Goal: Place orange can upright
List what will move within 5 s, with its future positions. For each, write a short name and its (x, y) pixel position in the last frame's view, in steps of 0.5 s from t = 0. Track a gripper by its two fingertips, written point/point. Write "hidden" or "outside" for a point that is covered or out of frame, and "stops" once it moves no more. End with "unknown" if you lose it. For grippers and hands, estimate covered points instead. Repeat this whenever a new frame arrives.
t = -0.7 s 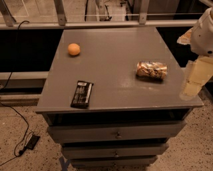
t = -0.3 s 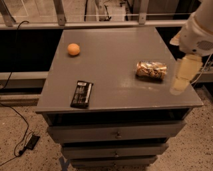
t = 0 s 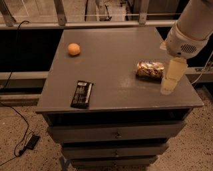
orange soda can: (152, 70) (152, 70) (152, 70) (152, 70) (152, 70) (152, 70) (152, 71) (151, 70) (151, 66) (152, 62) (156, 61)
robot gripper: (165, 92)/(161, 47) (164, 92)/(162, 47) (159, 90)/(158, 48) (153, 88)/(153, 49) (146, 85)/(148, 51) (144, 85)/(145, 57) (142, 81)/(144, 62) (142, 79)/(144, 61) (142, 73)/(143, 57) (143, 68)/(144, 52) (147, 65)/(148, 49)

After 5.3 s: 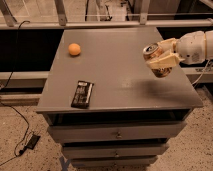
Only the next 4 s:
orange soda can: (157, 60) (157, 61) (154, 62) (150, 63) (146, 65) (144, 66) (146, 69) (146, 70) (144, 70)
robot gripper: (148, 64)/(150, 48) (148, 64)/(150, 48) (146, 64)/(149, 49) (143, 65)/(146, 50) (140, 66)/(143, 52) (139, 69)/(141, 51) (140, 74)/(143, 48) (143, 78)/(144, 46) (147, 80)/(147, 46)

